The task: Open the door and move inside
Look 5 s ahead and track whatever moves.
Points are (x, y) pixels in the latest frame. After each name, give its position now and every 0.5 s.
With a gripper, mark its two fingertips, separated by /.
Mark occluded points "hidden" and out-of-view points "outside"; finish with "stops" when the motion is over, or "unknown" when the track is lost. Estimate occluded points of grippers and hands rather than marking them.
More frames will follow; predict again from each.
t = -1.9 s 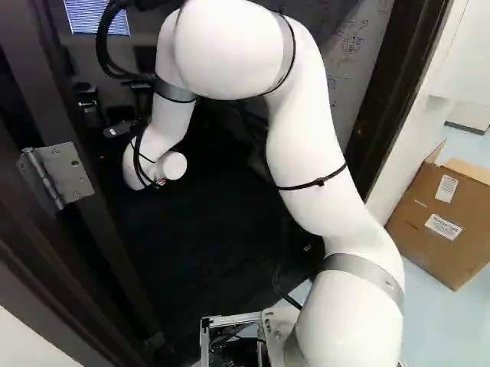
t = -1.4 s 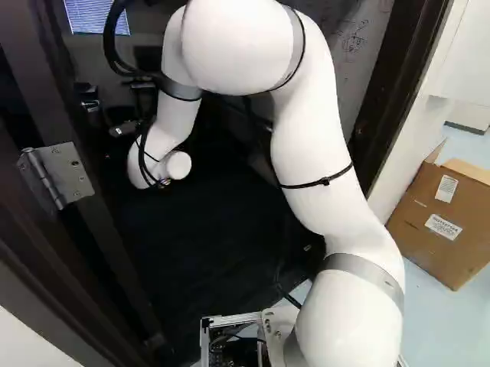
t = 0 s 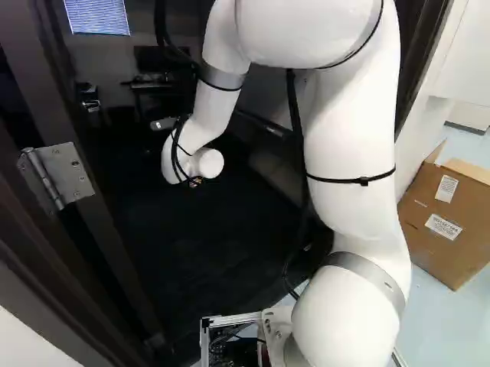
robot's right gripper: (148, 151)/(179, 142) (161, 151)/(192, 143) (174, 150)/(204, 143) (186, 150)/(216, 143) (198, 150)/(228, 144) (211, 149)/(240, 145) (223, 149)/(252, 145) (235, 148)/(264, 146) (245, 148)/(275, 147) stops

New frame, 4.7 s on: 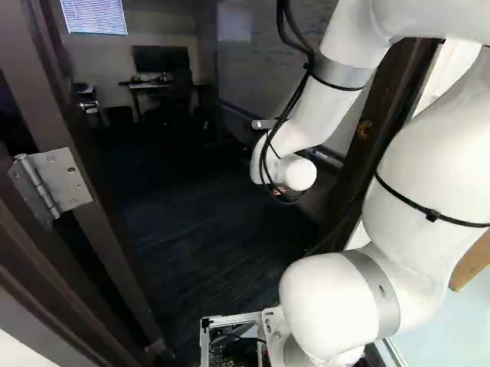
dark brown door: (73, 148) (77, 148) (86, 150) (91, 151) (96, 153) (84, 161) (73, 172) (67, 185) (62, 198) (53, 221) (45, 257)

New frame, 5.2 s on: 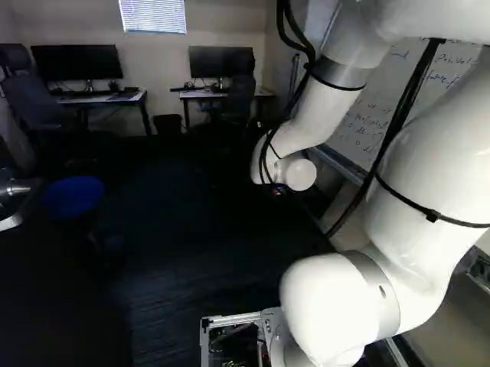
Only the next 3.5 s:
dark brown door: (42, 271) (34, 307) (32, 313) stops
robot's right gripper: (245, 148)/(275, 147) (245, 148)/(275, 147) (245, 148)/(275, 147) (245, 148)/(275, 147) (245, 149)/(276, 148) (248, 154)/(279, 153) (252, 162)/(284, 161) (254, 166)/(287, 165)

